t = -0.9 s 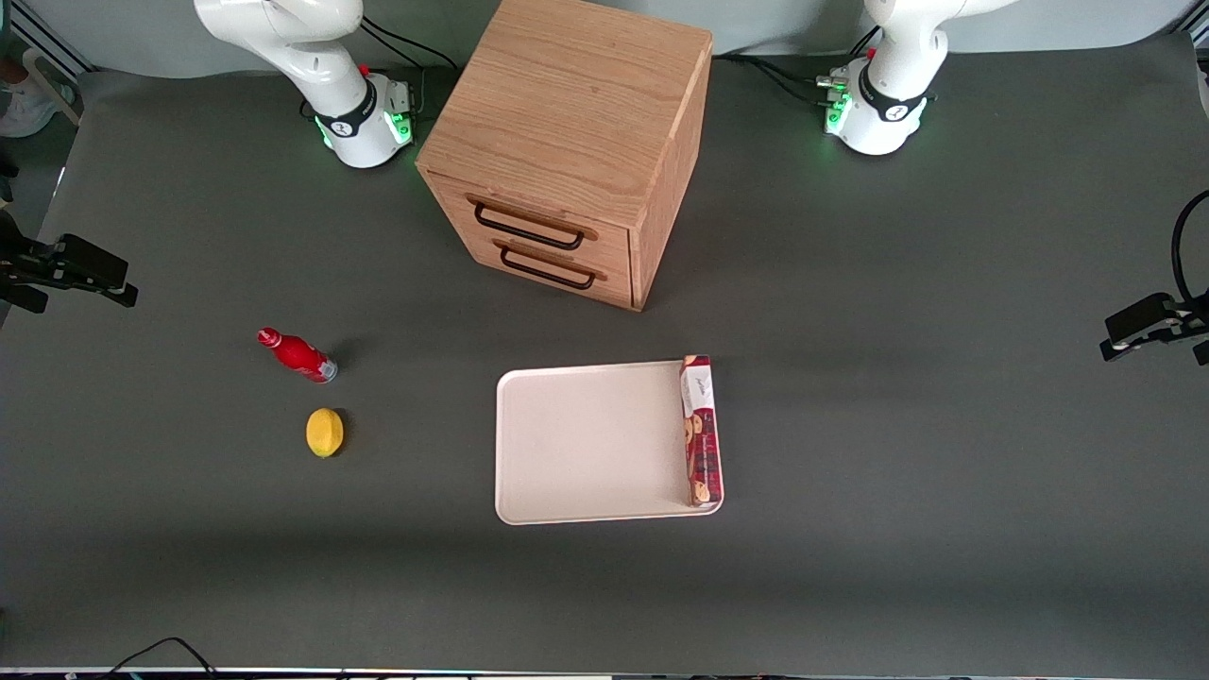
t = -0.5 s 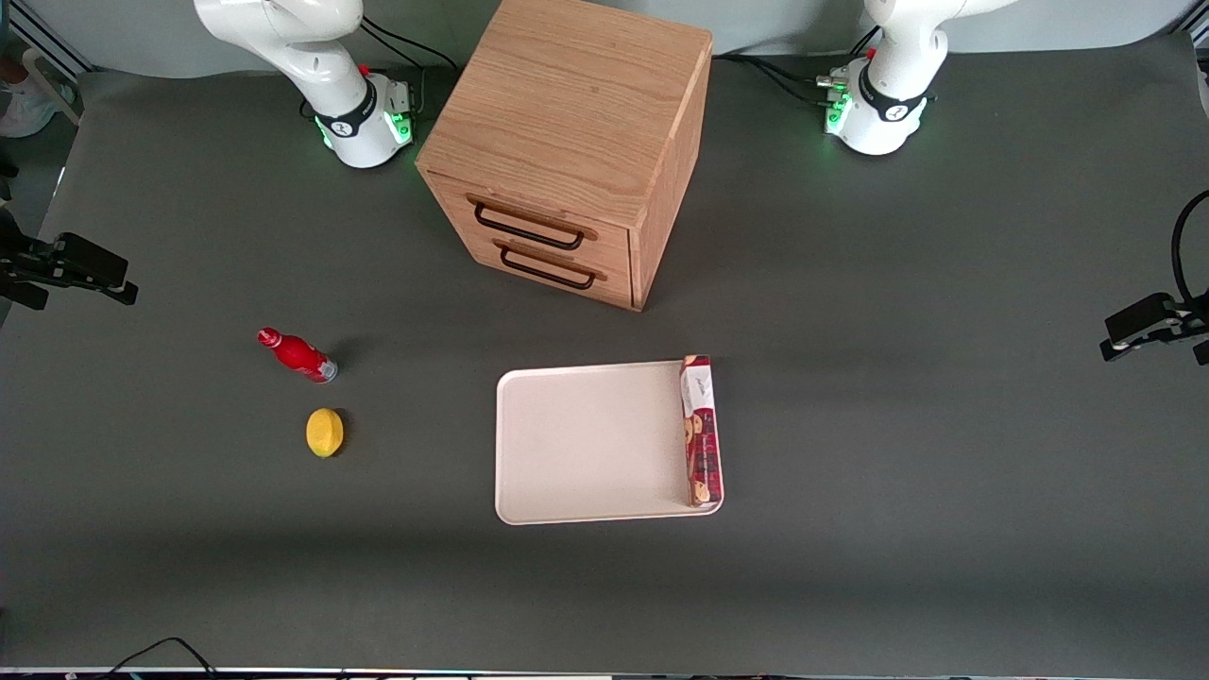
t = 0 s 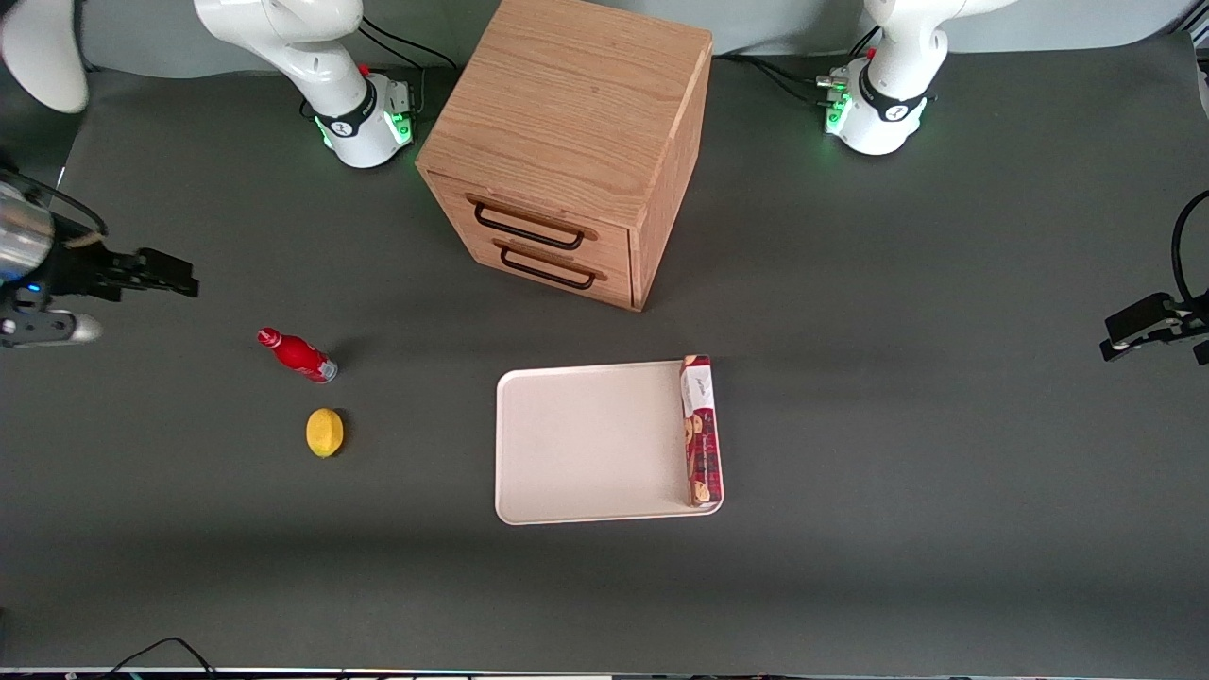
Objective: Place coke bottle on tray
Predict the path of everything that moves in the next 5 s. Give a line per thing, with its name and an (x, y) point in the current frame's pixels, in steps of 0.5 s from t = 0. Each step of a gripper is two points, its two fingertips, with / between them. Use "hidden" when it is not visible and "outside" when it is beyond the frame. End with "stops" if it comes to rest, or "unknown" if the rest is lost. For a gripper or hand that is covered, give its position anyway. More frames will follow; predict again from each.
red coke bottle: (299, 355) (299, 355) (299, 355) (299, 355) (283, 357) (247, 347) (337, 349) (486, 390) (533, 410) stops
gripper: (125, 294)/(194, 290) (223, 332)/(277, 331) (249, 334)/(295, 334) (255, 338)/(289, 337) (262, 342)/(280, 342) (162, 322)/(185, 321) (275, 314)/(300, 313) (480, 385)/(500, 390) (508, 396)/(533, 404) (435, 372)/(497, 390) (199, 268)/(278, 278)

